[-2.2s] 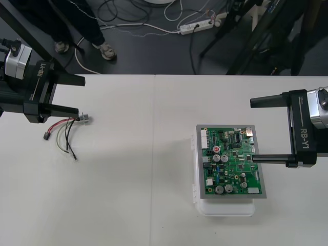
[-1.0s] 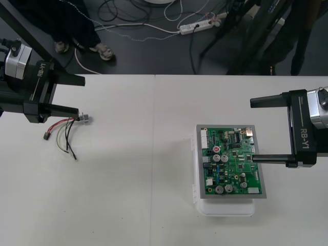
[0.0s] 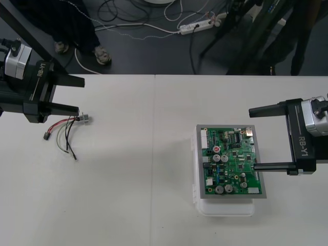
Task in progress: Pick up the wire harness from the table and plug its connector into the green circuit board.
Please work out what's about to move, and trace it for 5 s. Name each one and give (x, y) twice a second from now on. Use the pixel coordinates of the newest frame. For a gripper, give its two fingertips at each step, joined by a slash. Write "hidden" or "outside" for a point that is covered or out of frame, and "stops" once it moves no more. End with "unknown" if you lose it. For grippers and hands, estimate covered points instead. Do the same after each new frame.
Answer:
robot's left gripper: (77, 112)/(82, 88) (77, 117)/(82, 94) (77, 118)/(82, 94) (77, 119)/(82, 98) (68, 132)/(78, 108) (57, 132)/(77, 102) (58, 123)/(83, 102) (62, 121)/(88, 111) (59, 115)/(83, 121) (66, 102)/(81, 120) (72, 104)/(84, 124)
robot's right gripper: (253, 161)/(249, 114) (246, 160)/(244, 112) (240, 156)/(239, 110) (221, 162)/(219, 117) (192, 180)/(189, 133) (175, 177)/(176, 132) (166, 178)/(168, 135) (162, 178)/(165, 134) (164, 178)/(167, 134) (167, 182)/(168, 138) (167, 181)/(168, 137)

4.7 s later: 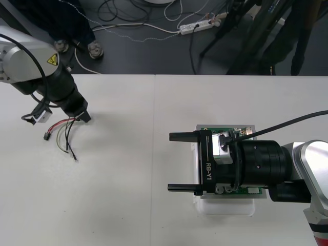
robot's left gripper: (69, 103)/(84, 121) (73, 101)/(84, 123) (73, 107)/(81, 130) (73, 104)/(82, 126) (75, 108)/(81, 131) (76, 111)/(82, 133) (76, 111)/(82, 133) (79, 114)/(83, 130) (79, 114)/(84, 129) (79, 113)/(83, 127) (79, 115)/(82, 123)

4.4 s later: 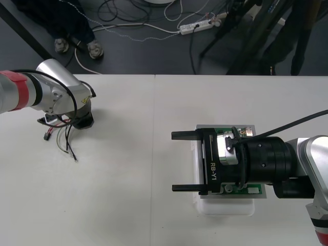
wire harness: (68, 132) (67, 131) (66, 129) (65, 128) (73, 121) (81, 114) (91, 112) (96, 109) (102, 106) (105, 106) (106, 116)
robot's left gripper: (79, 113)/(83, 127) (80, 115)/(82, 123) (79, 114)/(81, 122) (79, 111)/(82, 119) (87, 101)/(92, 108) (85, 95)/(90, 100) (83, 89)/(89, 91) (89, 90)/(94, 90) (90, 85)/(96, 79) (90, 86)/(95, 79) (87, 106)/(91, 96)
robot's right gripper: (171, 182)/(170, 136) (171, 180)/(170, 135) (171, 180)/(170, 135) (171, 180)/(170, 135) (171, 180)/(170, 135) (171, 180)/(170, 135) (170, 179)/(169, 134) (170, 179)/(169, 133) (173, 179)/(171, 133) (184, 179)/(181, 132) (188, 177)/(184, 131)

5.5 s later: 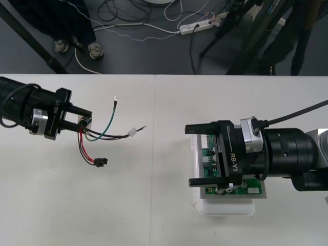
wire harness: (105, 133) (110, 153) (131, 165) (147, 182) (158, 196) (157, 194) (156, 192) (155, 190) (155, 189) (156, 188) (158, 186)
robot's left gripper: (84, 131)/(88, 119) (90, 159)/(94, 147) (112, 180)/(115, 167) (132, 204)/(136, 188) (138, 235)/(143, 218) (142, 244)/(148, 226) (140, 242)/(147, 226) (139, 241)/(146, 225) (139, 240)/(146, 225) (140, 239)/(148, 224) (141, 238)/(149, 223)
robot's right gripper: (188, 176)/(184, 130) (188, 176)/(184, 129) (189, 176)/(184, 129) (189, 176)/(184, 129) (191, 176)/(185, 128) (191, 176)/(186, 128) (192, 175)/(187, 128) (195, 171)/(189, 123) (209, 156)/(201, 111) (215, 154)/(205, 108) (216, 153)/(205, 107)

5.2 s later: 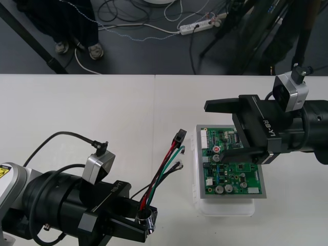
wire harness: (158, 185) (173, 184) (186, 187) (186, 187) (186, 187) (186, 187) (186, 187) (182, 184) stops
robot's left gripper: (142, 237)/(150, 222) (151, 238)/(160, 224) (162, 244)/(171, 229) stops
robot's right gripper: (220, 150)/(206, 107) (223, 122)/(206, 83) (216, 137)/(188, 97) (224, 136)/(191, 94) (221, 149)/(183, 104) (227, 150)/(185, 103) (224, 145)/(189, 106) (208, 123)/(207, 122) (209, 121)/(209, 121) (214, 126)/(205, 117) (236, 146)/(191, 99)

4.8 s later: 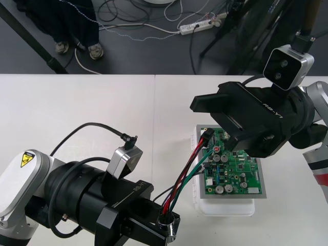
wire harness: (183, 185) (183, 185) (183, 185) (184, 185) (184, 186) (186, 184) (187, 182) (188, 182) (184, 171) (178, 155) (177, 146)
robot's left gripper: (162, 244)/(171, 230) (162, 244)/(171, 230) (163, 244)/(172, 230) (164, 244)/(173, 230) (164, 244)/(173, 230) (164, 244)/(174, 229) outside/(180, 220) outside/(181, 217) (162, 229)/(182, 193) (158, 187)/(168, 159) (154, 158)/(158, 136)
robot's right gripper: (228, 139)/(196, 105) (237, 146)/(192, 99) (228, 162)/(183, 116) (233, 161)/(184, 116) (214, 142)/(200, 130) (212, 137)/(206, 132) (214, 138)/(208, 132) (216, 141)/(211, 135) (215, 143)/(210, 138) (203, 135)/(200, 129) (192, 125)/(191, 120)

